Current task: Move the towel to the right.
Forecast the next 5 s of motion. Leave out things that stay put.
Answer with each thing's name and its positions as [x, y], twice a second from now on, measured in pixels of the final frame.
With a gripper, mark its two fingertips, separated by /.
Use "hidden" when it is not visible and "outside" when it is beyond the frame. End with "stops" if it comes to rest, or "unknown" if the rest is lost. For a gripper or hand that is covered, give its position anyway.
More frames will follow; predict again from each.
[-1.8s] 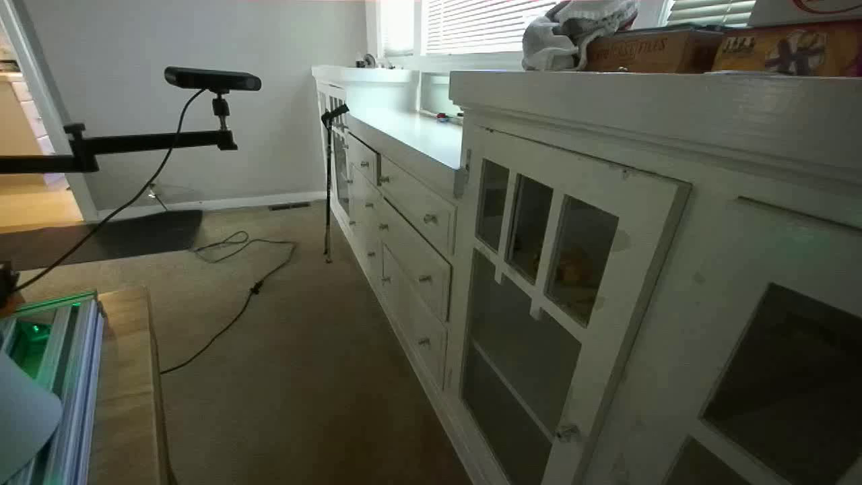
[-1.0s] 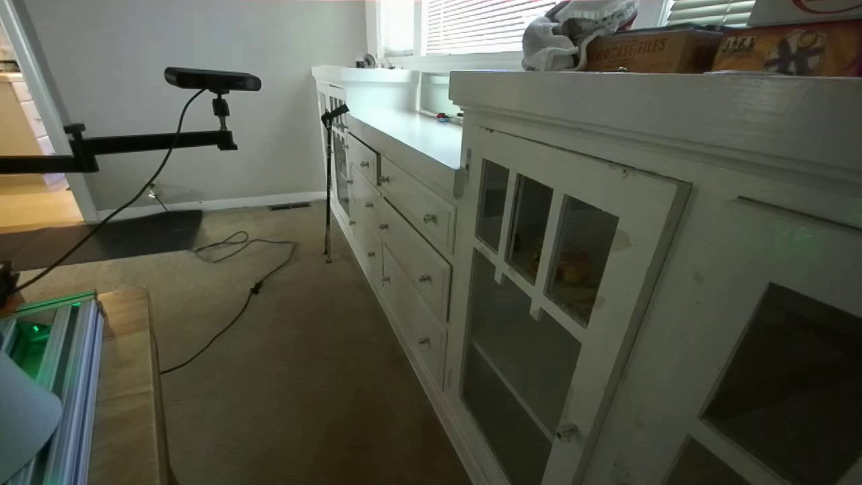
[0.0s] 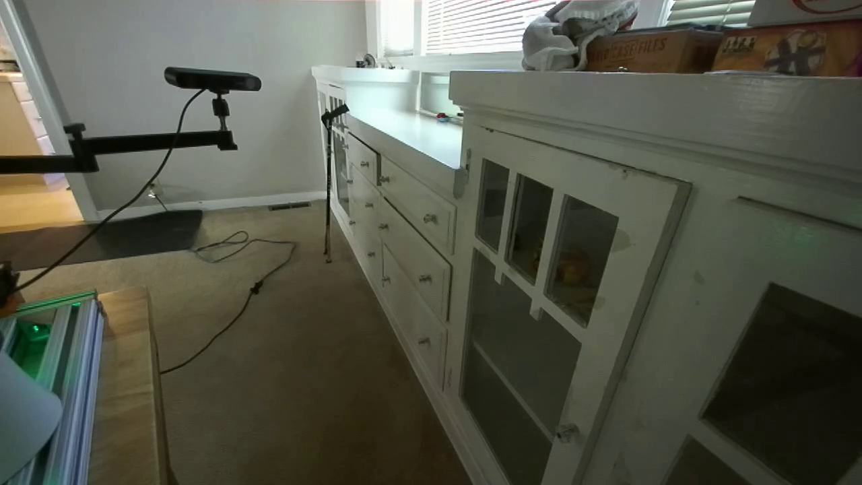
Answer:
white-grey towel: [563, 34] [563, 34] [563, 34] [563, 34] [563, 34] [563, 35] [564, 35] [565, 29] [565, 22] [566, 14] [578, 7]
robot gripper: outside outside outside outside [510, 24]/[560, 16] [525, 31]/[563, 24] [538, 26]/[554, 24] outside outside outside outside

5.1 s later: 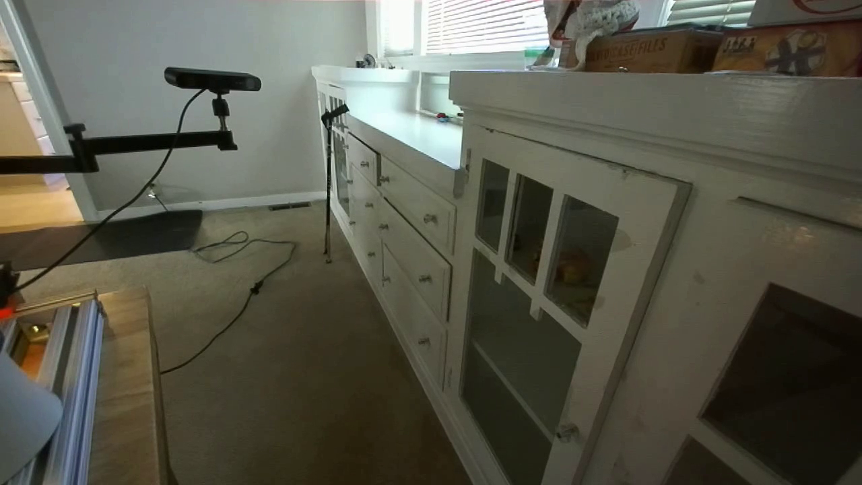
white-grey towel: [580, 5] [592, 1] [609, 0] [629, 1] [646, 1] [652, 1] [662, 2] [678, 3] [685, 3] [692, 3] [696, 2]
printed plastic bag: [595, 20] [597, 16] [606, 15] [619, 15] [629, 15] [633, 15] [638, 15] [647, 14] stops

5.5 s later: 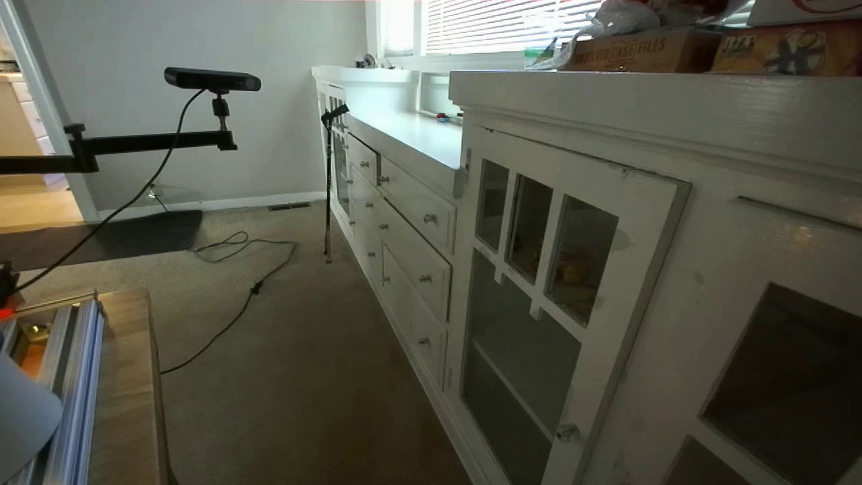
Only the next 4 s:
white-grey towel: [700, 1] [706, 1] [717, 0] stops

